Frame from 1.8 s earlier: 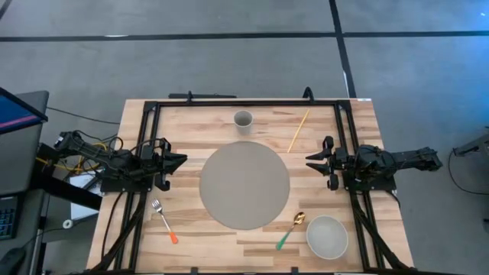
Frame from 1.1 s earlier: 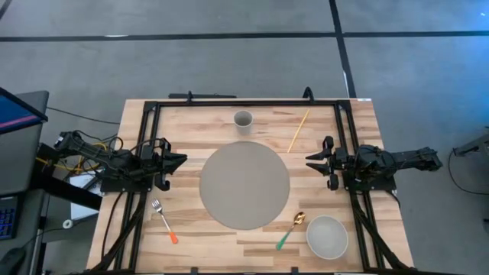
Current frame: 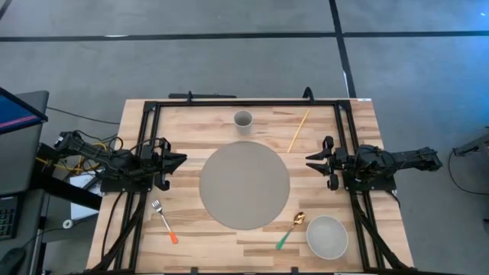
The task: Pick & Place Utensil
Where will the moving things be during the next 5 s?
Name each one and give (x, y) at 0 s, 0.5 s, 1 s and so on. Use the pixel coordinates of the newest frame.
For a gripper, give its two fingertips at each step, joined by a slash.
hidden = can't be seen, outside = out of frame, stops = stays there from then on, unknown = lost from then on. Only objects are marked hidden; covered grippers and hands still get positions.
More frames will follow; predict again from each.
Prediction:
grey bowl: (327, 238) (327, 238) (327, 238) (327, 238) (327, 238) (327, 238) (327, 238) (327, 236) (304, 219) (275, 200) (255, 200)
robot's left gripper: (187, 156)/(186, 158) (183, 153)/(183, 154) (183, 153)/(183, 154) (188, 156)/(188, 158) (199, 158)/(200, 160) (205, 159)/(206, 166) stops
robot's right gripper: (306, 163)/(306, 158) (306, 167)/(306, 162) (307, 171)/(306, 166) (308, 170)/(307, 165) (326, 158)/(326, 151) (317, 175)/(313, 165) (315, 203)/(309, 192) (324, 217)/(321, 207) (326, 215)/(325, 213) (279, 184)/(279, 184) (254, 177)/(254, 177)

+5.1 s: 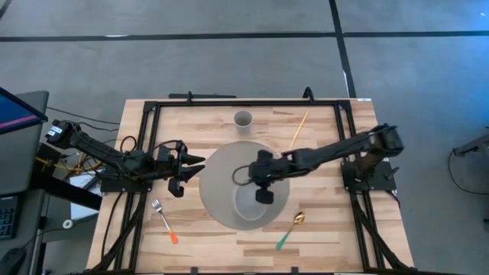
grey bowl: (251, 201) (244, 202) (243, 201) stops
robot's left gripper: (205, 159)/(204, 166) (205, 160)/(204, 166) (205, 160)/(204, 166) (205, 160)/(204, 166) (205, 160)/(204, 166) (197, 170)/(196, 175) (215, 180)/(214, 186) (223, 201)/(223, 205) (200, 223)/(203, 225) (166, 231)/(170, 231) (161, 222)/(166, 222)
robot's right gripper: (250, 180)/(250, 180) (245, 186)/(245, 185) (248, 190)/(248, 183) (253, 180)/(252, 171) (276, 179)/(274, 173) (302, 182)/(299, 176) (303, 190)/(301, 185) stops

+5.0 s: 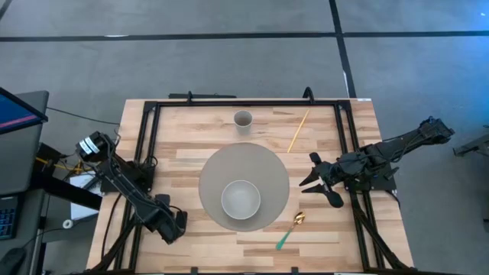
fork with orange handle: hidden (167, 218) (167, 218) (167, 222) (172, 226) (185, 221) (197, 216) (217, 214) (227, 202) (230, 205) (235, 207)
robot's left gripper: (161, 222)/(166, 222) (164, 222)/(167, 222) (163, 223)/(166, 223) (165, 223)/(168, 224) (168, 227)/(170, 228) (174, 222)/(178, 224) (188, 217)/(189, 217) (222, 217)/(222, 217) (226, 203)/(227, 203) (226, 209)/(227, 209) (231, 208)/(233, 208)

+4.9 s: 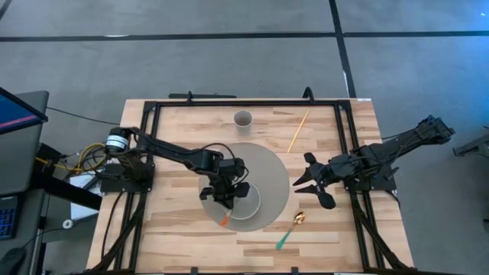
gold spoon with green handle: (291, 231) (291, 231) (291, 231) (291, 231) (291, 231) (291, 230) (290, 229) (283, 226) (260, 204) (244, 197) (239, 198)
robot's left gripper: (231, 210)/(232, 209) (237, 202)/(240, 202) (239, 185)/(239, 186) (232, 199)/(232, 200) (232, 198)/(232, 200) (232, 198)/(232, 200) (232, 198)/(233, 200) (232, 198)/(233, 199) (233, 198)/(233, 199) (233, 185)/(234, 187) (232, 188)/(233, 190)
robot's right gripper: (296, 192)/(294, 186) (296, 192)/(294, 186) (299, 203)/(297, 197) (300, 229)/(297, 224) (293, 238)/(289, 233) (290, 233)/(287, 228) (289, 231)/(289, 230) (281, 230)/(281, 229) (255, 202)/(255, 201) (236, 199)/(236, 199) (237, 200)/(237, 199)

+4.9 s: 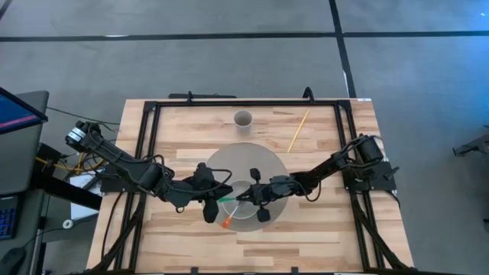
robot's left gripper: (232, 188)/(233, 190) (232, 188)/(233, 190) (232, 188)/(233, 190) (232, 188)/(233, 189) (232, 188)/(233, 189) (236, 167)/(237, 169) (238, 124)/(239, 127) (244, 123)/(246, 129) (243, 124)/(245, 129) (242, 128)/(243, 132) (245, 132)/(245, 132)
robot's right gripper: (237, 201)/(237, 200) (238, 195)/(238, 194) (239, 196)/(239, 193) (238, 196)/(238, 192) (256, 188)/(255, 184) (287, 161)/(286, 157) (278, 153)/(278, 143) (284, 120)/(288, 109) (283, 131)/(287, 123) (280, 134)/(283, 127) (280, 135)/(283, 128)

